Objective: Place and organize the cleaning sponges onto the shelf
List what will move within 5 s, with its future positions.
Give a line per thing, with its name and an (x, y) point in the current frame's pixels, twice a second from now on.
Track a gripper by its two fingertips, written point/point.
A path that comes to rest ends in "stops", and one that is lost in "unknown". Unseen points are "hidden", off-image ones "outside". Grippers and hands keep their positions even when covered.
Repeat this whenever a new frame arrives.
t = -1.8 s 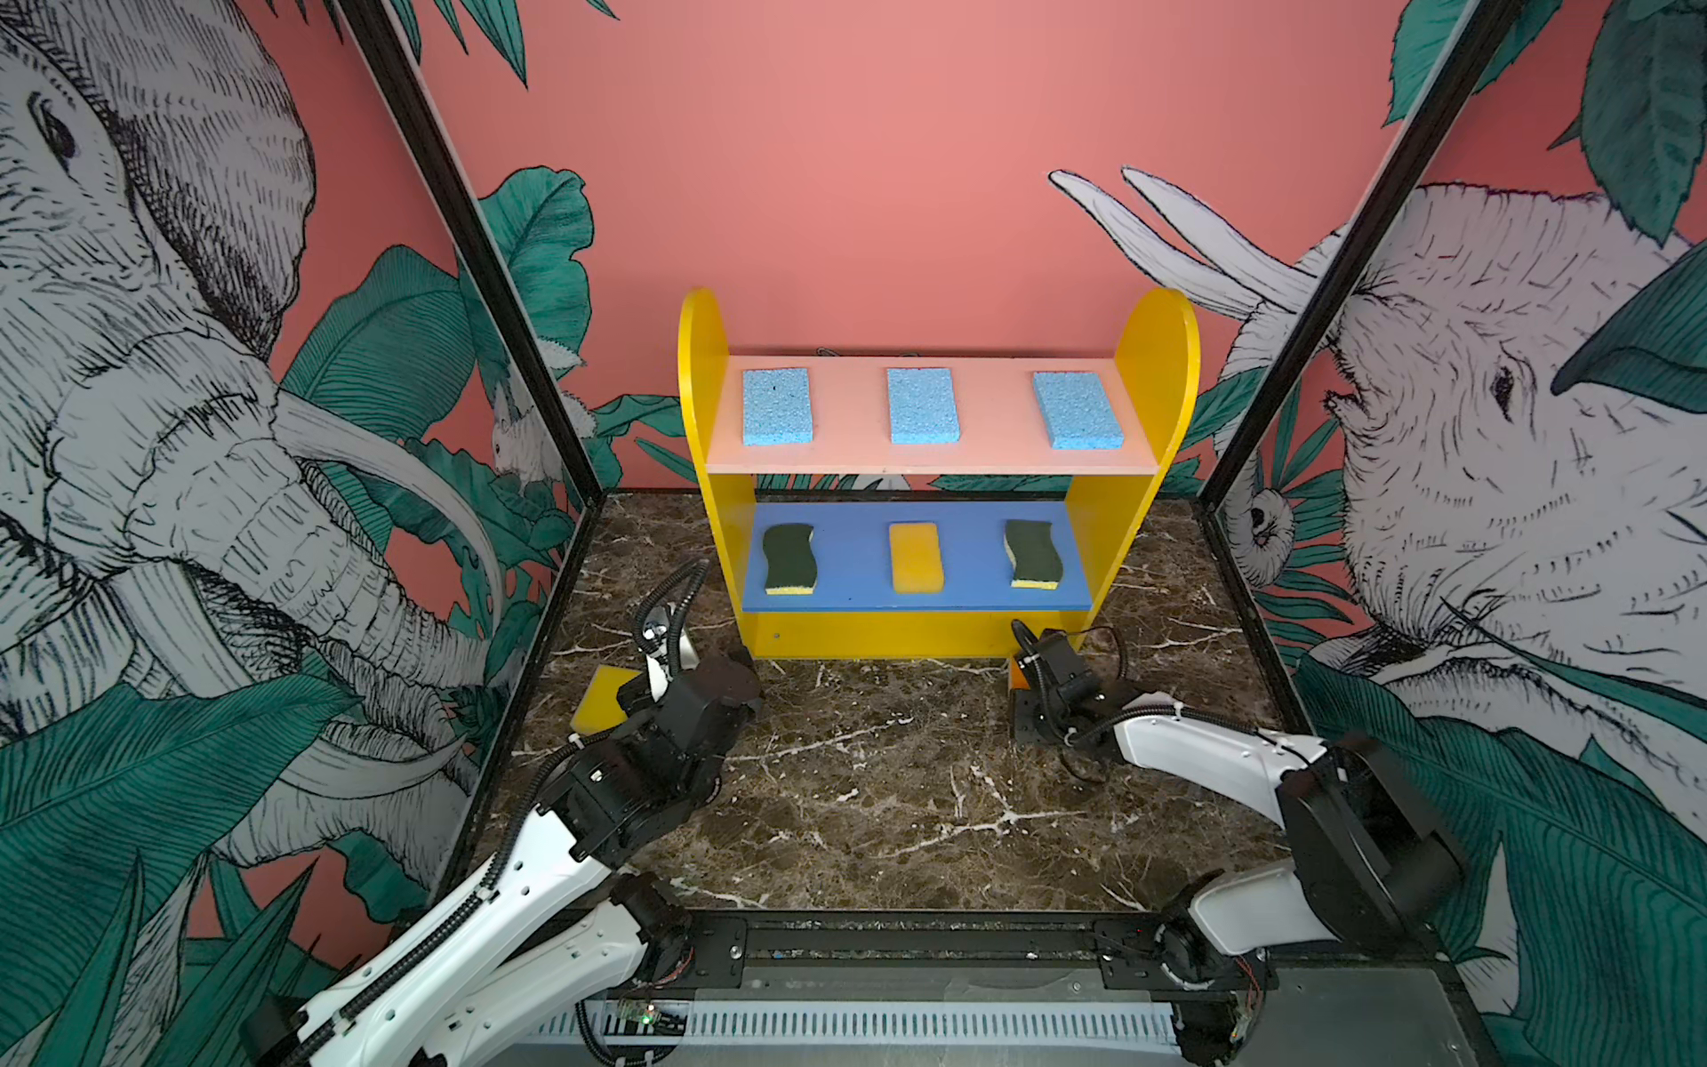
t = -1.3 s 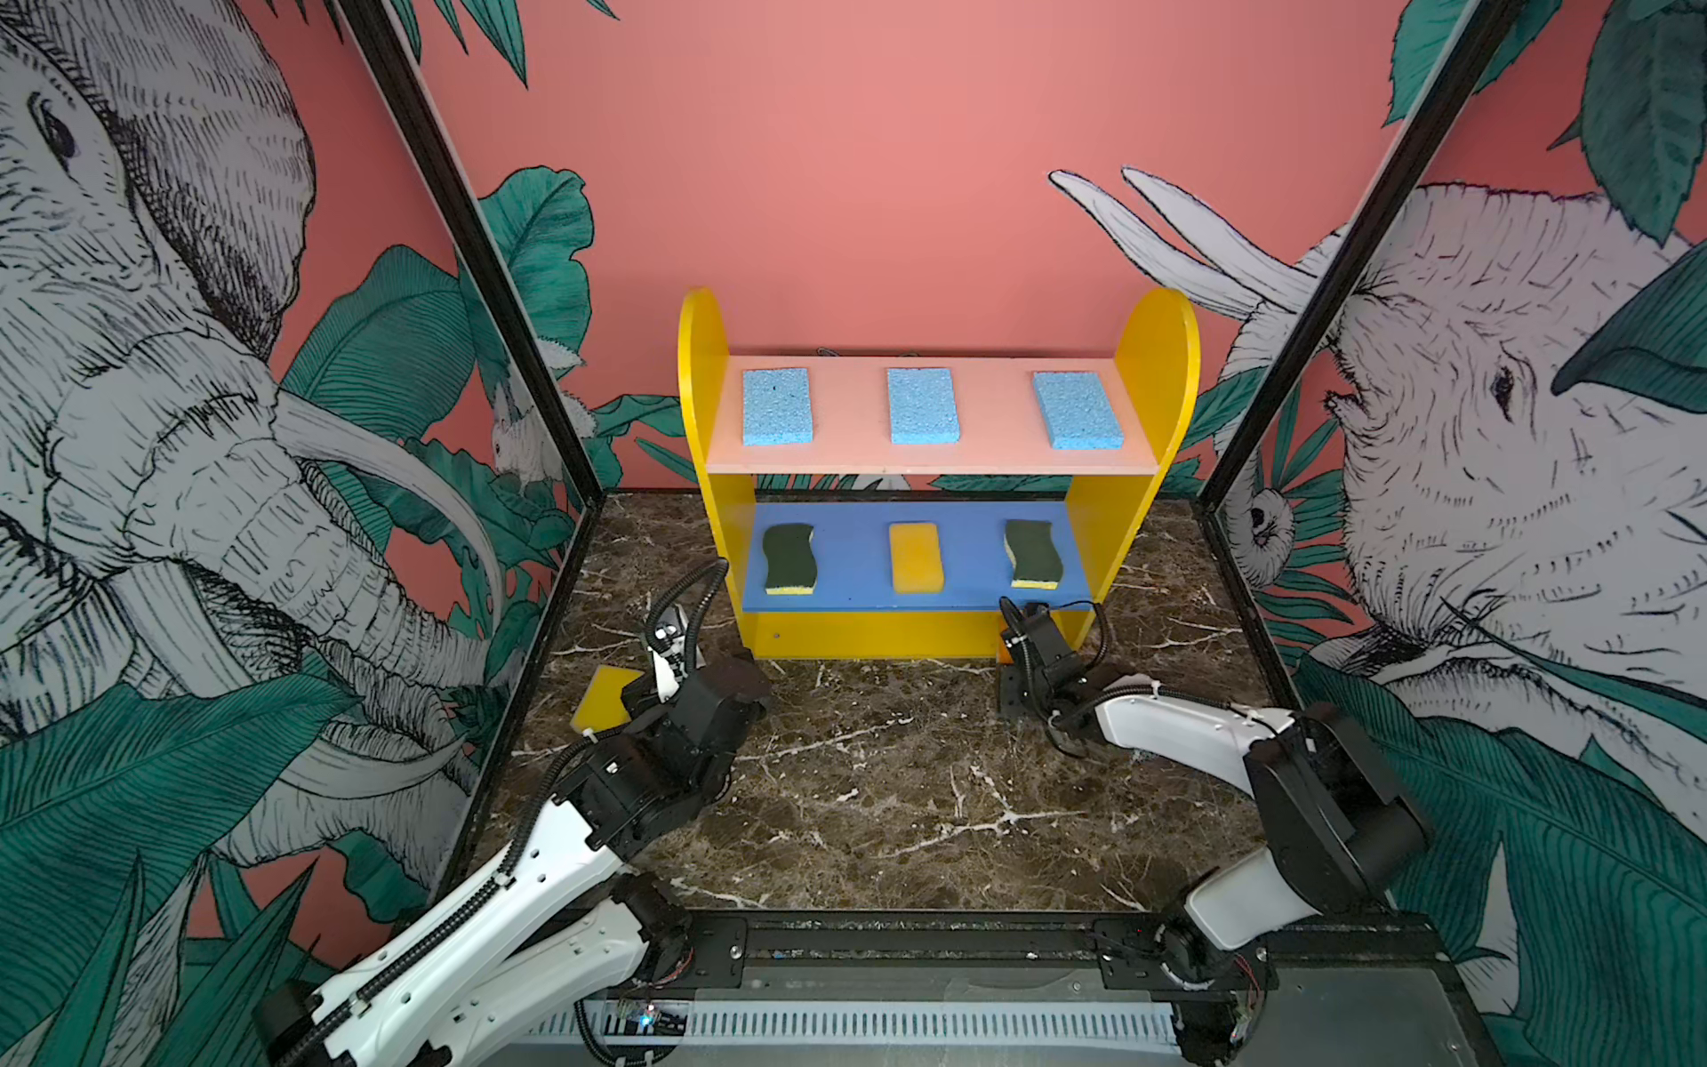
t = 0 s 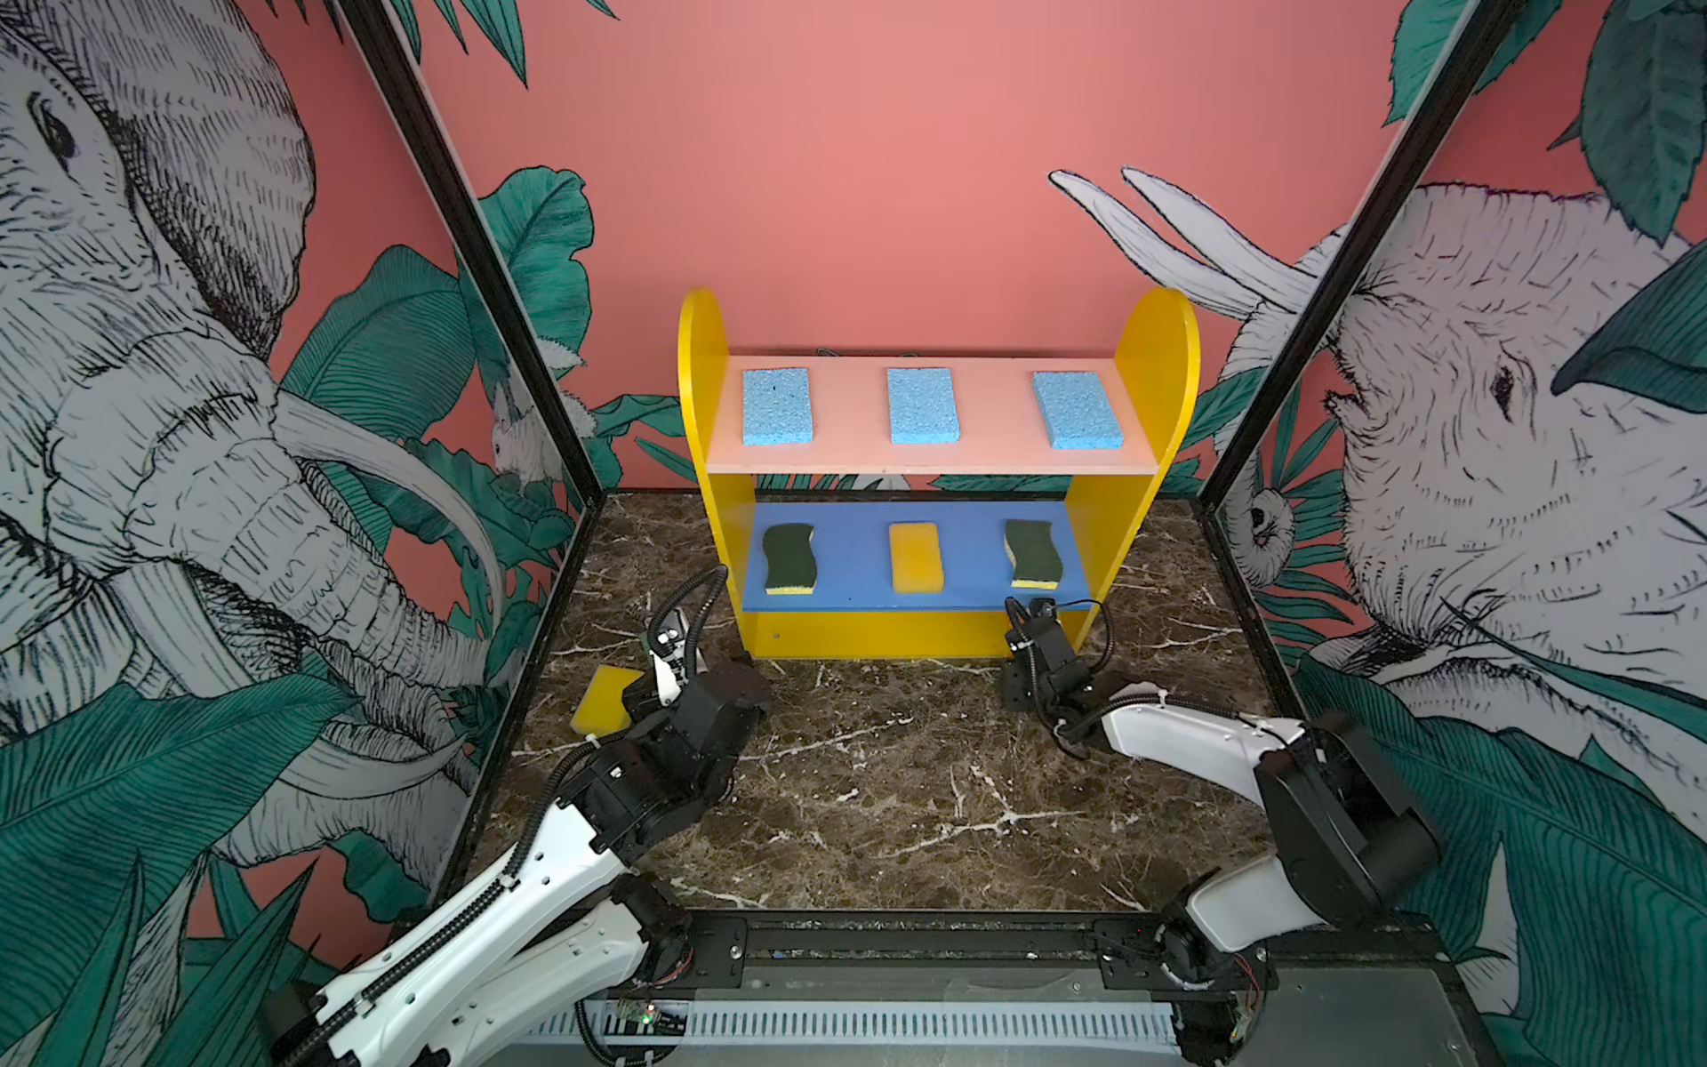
orange sponge: (1027, 646) (1022, 656) (1015, 674) (1015, 699) (1013, 706) (1011, 711) (1013, 716) (1014, 718) (1018, 715) (1024, 712) (1024, 675)
right gripper: (1008, 659)/(1048, 654) (1008, 674)/(1048, 666) (1004, 697)/(1044, 687) (1004, 723)/(1045, 712) (999, 730)/(1042, 719) (997, 736)/(1041, 725) (995, 742)/(1042, 730) (995, 744)/(1043, 731) (1002, 744)/(1047, 732) (1011, 744)/(1054, 734) (1008, 707)/(1051, 699)

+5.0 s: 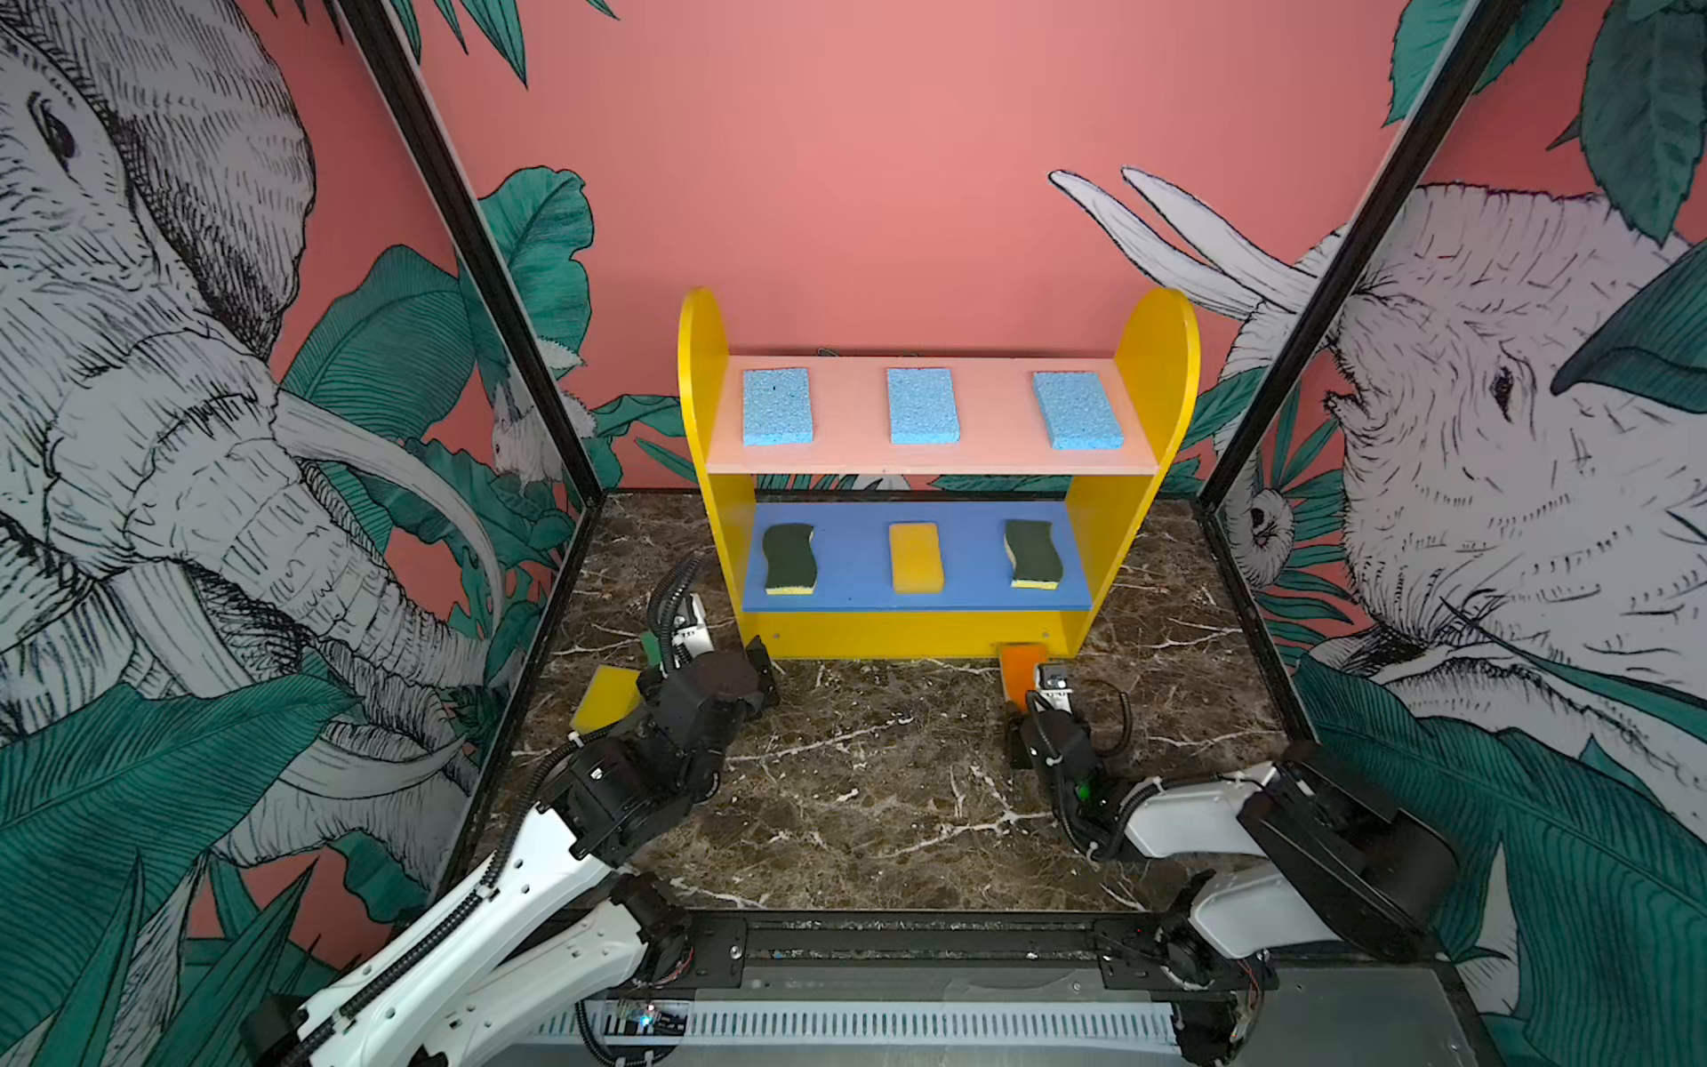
orange sponge: (1024, 672) (1016, 638) (1018, 625) (1019, 617) (1019, 612) (1019, 613) (1019, 616) (1019, 619) stops
left gripper: (651, 670)/(757, 640) (648, 664)/(755, 635) (653, 664)/(758, 638) (652, 664)/(756, 638) (649, 666)/(753, 638) (646, 669)/(750, 639) (641, 674)/(747, 643) (637, 678)/(743, 647) (635, 680)/(742, 651) (633, 683)/(740, 654) (627, 695)/(734, 664)
right gripper: (1008, 704)/(1051, 696) (995, 667)/(1043, 662) (998, 647)/(1043, 644) (998, 635)/(1043, 634) (998, 627)/(1043, 627) (998, 627)/(1043, 627) (998, 631)/(1043, 631) (997, 634)/(1043, 634) (994, 632)/(1043, 632) (991, 638)/(1043, 636) (985, 658)/(1043, 652)

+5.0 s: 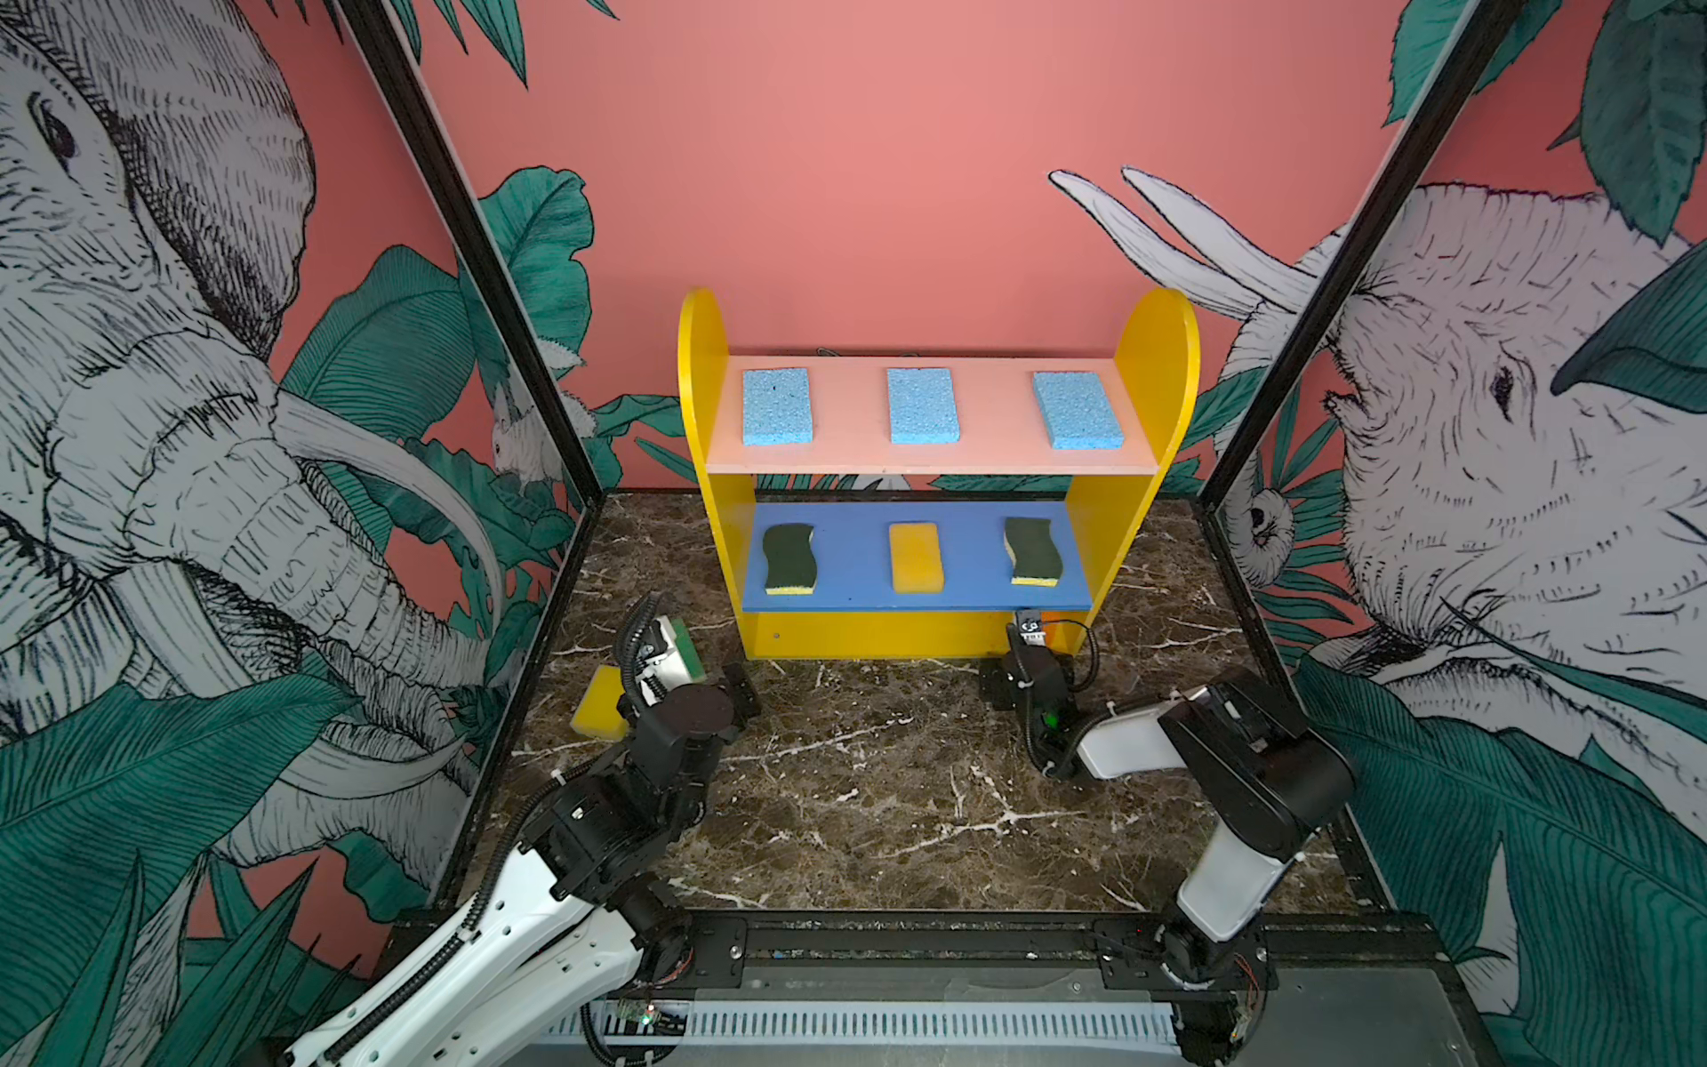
left gripper: (627, 696)/(733, 664) (624, 702)/(728, 670) (622, 705)/(725, 670) (624, 705)/(728, 670) (634, 700)/(738, 672) (643, 694)/(744, 668) (654, 686)/(752, 661) stops
right gripper: (984, 659)/(1043, 654) (990, 667)/(1046, 662) (999, 655)/(1058, 651) (1030, 688)/(1086, 682) (1041, 716)/(1097, 709) (1026, 691)/(1084, 689) (1022, 673)/(1079, 672) (1019, 658)/(1074, 658) stops

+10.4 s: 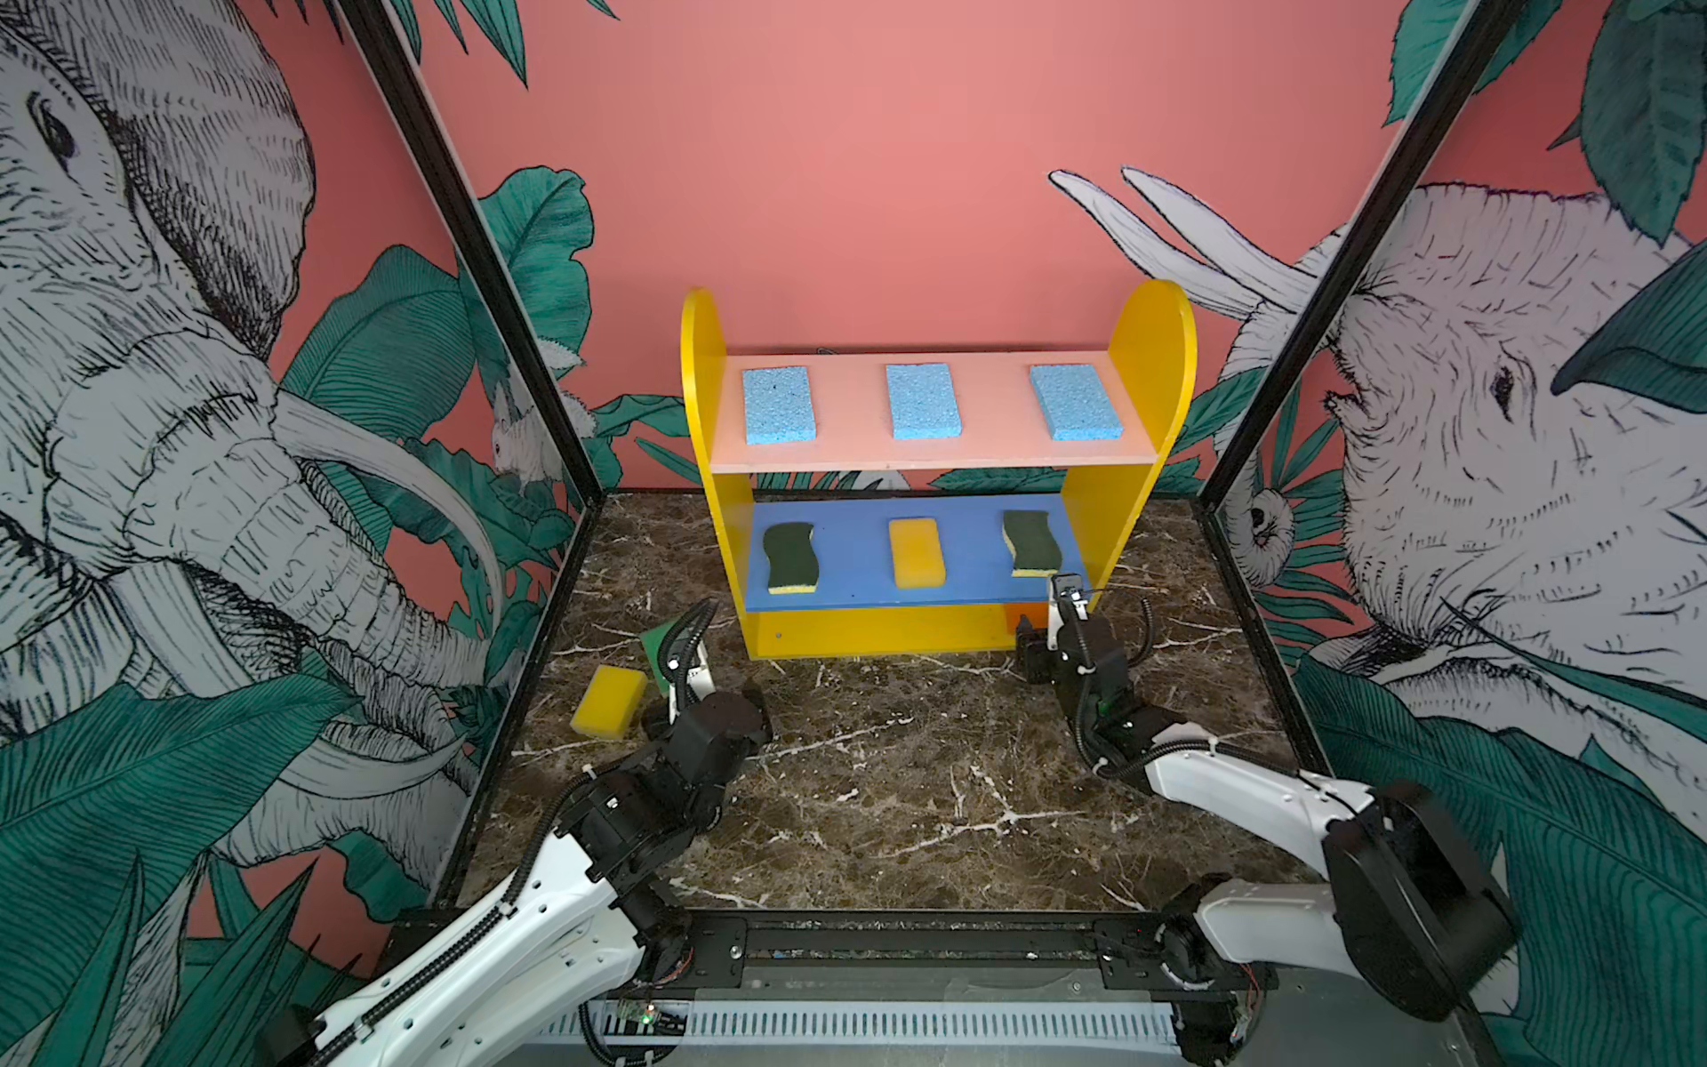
yellow sponge: (608, 702) (608, 702) hidden (608, 702) (608, 702) (610, 702) (625, 704) (654, 702) stops
left gripper: (653, 710)/(755, 688) (608, 723)/(712, 696) (630, 720)/(696, 704) (597, 704)/(651, 678) (573, 696)/(611, 665) (565, 701)/(596, 669) (588, 712)/(628, 675) (628, 723)/(669, 687) (641, 728)/(685, 696) (638, 711)/(684, 678) (640, 705)/(690, 671)
right gripper: (1024, 630)/(1080, 624) (1021, 619)/(1077, 611) (1011, 598)/(1067, 592) (997, 583)/(1053, 578) (981, 585)/(1039, 578) (969, 578)/(1028, 570) (966, 581)/(1025, 573) (968, 598)/(1027, 590) (969, 610)/(1028, 602) stops

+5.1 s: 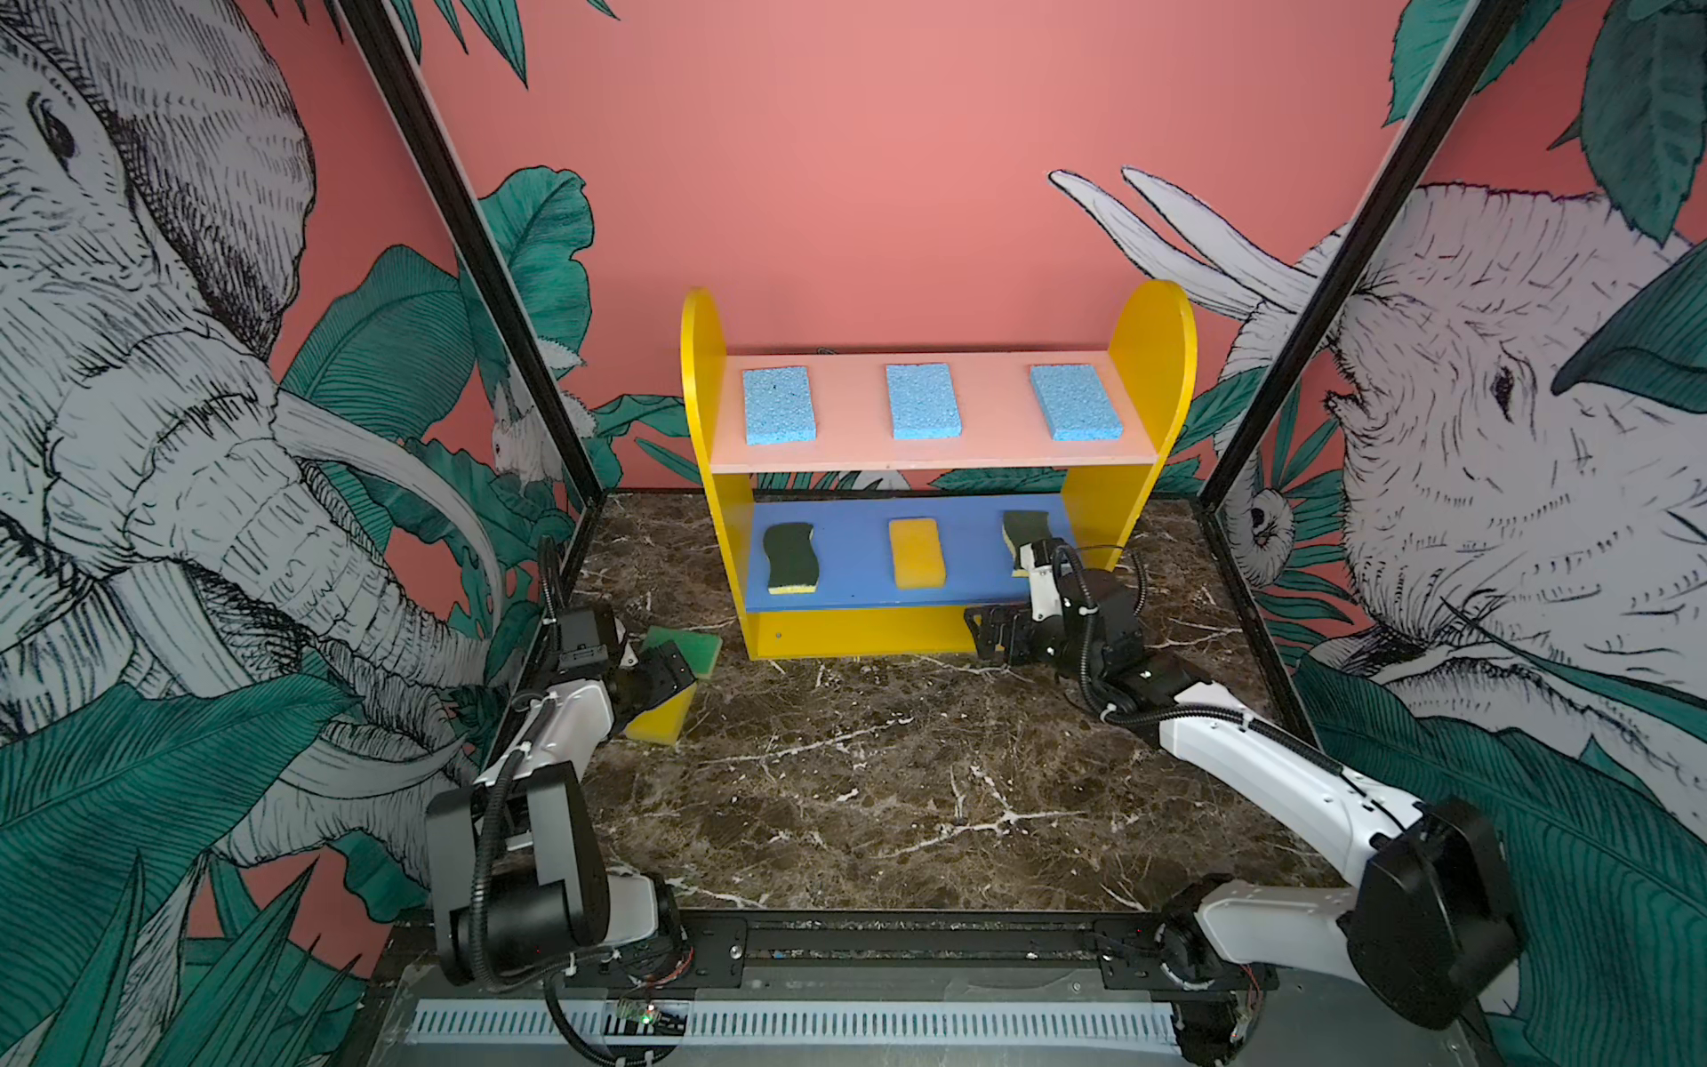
yellow sponge: (659, 707) (661, 707) (660, 710) (668, 709) (677, 707) (683, 707) hidden hidden hidden hidden (696, 723)
left gripper: (640, 704)/(691, 670) (643, 715)/(691, 686) (642, 713)/(691, 684) (651, 721)/(705, 693) (666, 735)/(719, 715) (673, 740)/(727, 724) (677, 741)/(732, 725) (682, 739)/(738, 722) (678, 737)/(732, 718) stops
right gripper: (971, 619)/(1029, 611) (974, 630)/(1032, 622) (974, 630)/(1032, 622) (975, 632)/(1033, 624) (980, 644)/(1039, 636) (988, 652)/(1047, 644) (1000, 662)/(1059, 655) (1011, 670)/(1070, 665) stops

